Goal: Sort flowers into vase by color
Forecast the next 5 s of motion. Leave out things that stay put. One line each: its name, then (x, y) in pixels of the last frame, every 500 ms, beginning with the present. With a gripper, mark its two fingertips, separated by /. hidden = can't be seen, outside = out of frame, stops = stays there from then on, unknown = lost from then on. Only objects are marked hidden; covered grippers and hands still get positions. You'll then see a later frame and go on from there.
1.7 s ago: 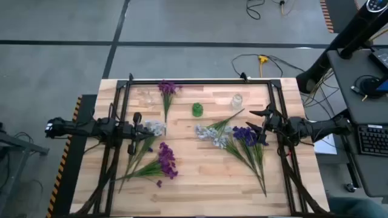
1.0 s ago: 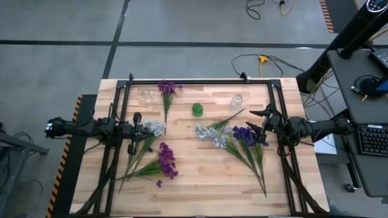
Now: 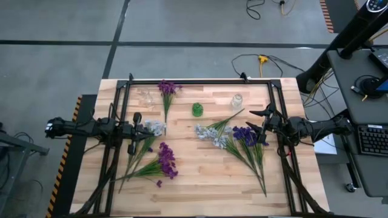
robot's left gripper: (154, 136)/(154, 136) (154, 136)/(154, 136) (154, 136)/(154, 136) (150, 131)/(150, 131) (148, 122)/(148, 122) (153, 126)/(153, 126) (162, 129)/(162, 129) (179, 138)/(179, 138) (184, 135)/(184, 135) (176, 126)/(176, 126) (164, 119)/(164, 120)
robot's right gripper: (244, 124)/(247, 114) (244, 124)/(247, 114) (244, 124)/(247, 114) (245, 122)/(247, 114) (247, 113)/(250, 106) (242, 117)/(245, 111) (240, 119)/(243, 112) (235, 122)/(238, 113) (233, 124)/(237, 116) (228, 130)/(233, 121) (229, 145)/(236, 134)

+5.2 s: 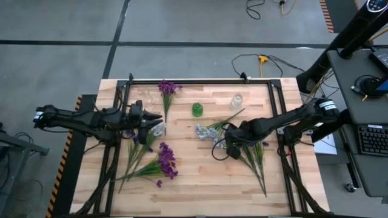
light blue flower bunch: (233, 152) (233, 152) (232, 151) (229, 149) (228, 139) (234, 123) (239, 98) (243, 74) (247, 70) stops
light blue flower bunch: (214, 127) (214, 127) (214, 127) (212, 127) (212, 130) (208, 131) stops
robot's right gripper: (230, 149)/(236, 138) (229, 154)/(235, 144) (229, 151)/(231, 147) (229, 148)/(230, 147) (229, 142)/(229, 141) (231, 126)/(232, 125) (222, 100)/(222, 100) (238, 71)/(238, 71) (249, 68)/(249, 68) (248, 69)/(248, 69) (246, 70)/(246, 70)

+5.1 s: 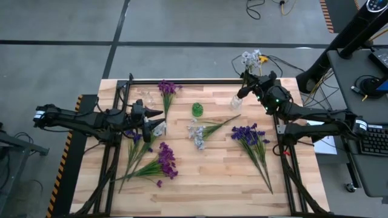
light blue flower bunch: (249, 71) (250, 73) (247, 75) (244, 76) stops
robot's left gripper: (163, 112)/(165, 119) (163, 113)/(165, 119) (163, 113)/(165, 119) (163, 112)/(165, 119) (163, 113)/(165, 119) (169, 123)/(171, 129) (169, 139)/(170, 146) (158, 164)/(158, 171) (145, 171)/(149, 178) (139, 174)/(143, 182) (140, 173)/(143, 179)
robot's right gripper: (246, 71)/(246, 70) (244, 72)/(247, 71) (241, 77)/(248, 74) (241, 84)/(251, 79) (241, 91)/(251, 86) (248, 99)/(259, 94) (252, 111)/(262, 105) (250, 118)/(258, 111) stops

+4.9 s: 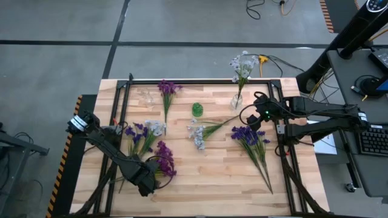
purple flower bunch: (151, 168) (152, 168) (156, 170) (163, 160) (160, 153) (152, 137) (157, 124) (161, 113) stops
purple flower bunch: (153, 167) (153, 168) (158, 171) (174, 162) (173, 160) (155, 153) (163, 139) (175, 129) (168, 148) (172, 140) (173, 147)
robot's left gripper: (140, 173)/(143, 180) (142, 176)/(142, 177) (147, 179)/(147, 179) (161, 165)/(161, 165) (145, 166)/(145, 166) (146, 149)/(146, 149) (151, 140)/(151, 140) (155, 129)/(155, 129) (158, 131)/(158, 131) stops
robot's right gripper: (247, 118)/(255, 111) (247, 119)/(255, 111) (247, 119)/(255, 111) (247, 118)/(255, 111) (247, 118)/(255, 110) (246, 117)/(255, 110) (225, 125)/(229, 114) (208, 139)/(209, 128) (191, 150)/(190, 137) (187, 151)/(188, 139) (188, 147)/(188, 144)

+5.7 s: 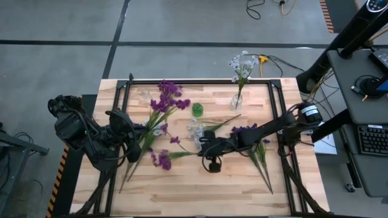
purple flower bunch: (159, 114) (160, 116) (162, 118) (164, 120) (167, 122) (170, 130) (172, 131) (166, 107) (160, 82) (154, 67) (150, 66)
purple flower bunch: (175, 156) (186, 155) (188, 152) (182, 147) (177, 143) (179, 148) (180, 151) stops
robot's left gripper: (148, 128)/(148, 128) (147, 129)/(147, 129) (152, 134)/(152, 134) (161, 138)/(161, 138) (156, 129)/(156, 129) (157, 129)/(157, 129) (176, 150)/(176, 150) (187, 136)/(187, 136) (164, 90)/(164, 90) (148, 74)/(148, 74) (145, 74)/(145, 74)
robot's right gripper: (198, 156)/(198, 156) (213, 156)/(213, 156) (212, 150)/(212, 150) (208, 146)/(208, 146) (197, 148)/(197, 144) (199, 152)/(199, 144) (211, 145)/(211, 137) (221, 141)/(221, 132) stops

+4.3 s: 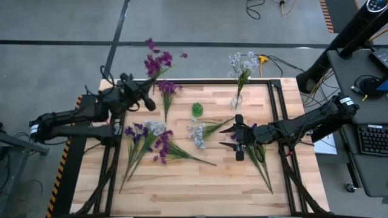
purple flower bunch: (156, 68) (152, 66) (147, 65) (147, 65) (147, 67) (146, 71) (146, 75) stops
robot's left gripper: (153, 78)/(153, 78) (146, 74)/(146, 74) (145, 73)/(145, 73) (145, 75)/(145, 75) (145, 76)/(145, 76) (143, 76)/(143, 76) (141, 78)/(145, 80) (134, 83)/(140, 86) (147, 105)/(150, 110) (151, 131)/(153, 138) (151, 147)/(153, 153)
robot's right gripper: (219, 142)/(219, 133) (219, 141)/(219, 132) (219, 141)/(219, 132) (219, 141)/(219, 132) (219, 141)/(219, 132) (219, 141)/(219, 132) (219, 141)/(219, 132) (219, 141)/(219, 133) (216, 138)/(217, 130) (208, 135)/(210, 127) (204, 137)/(205, 129)

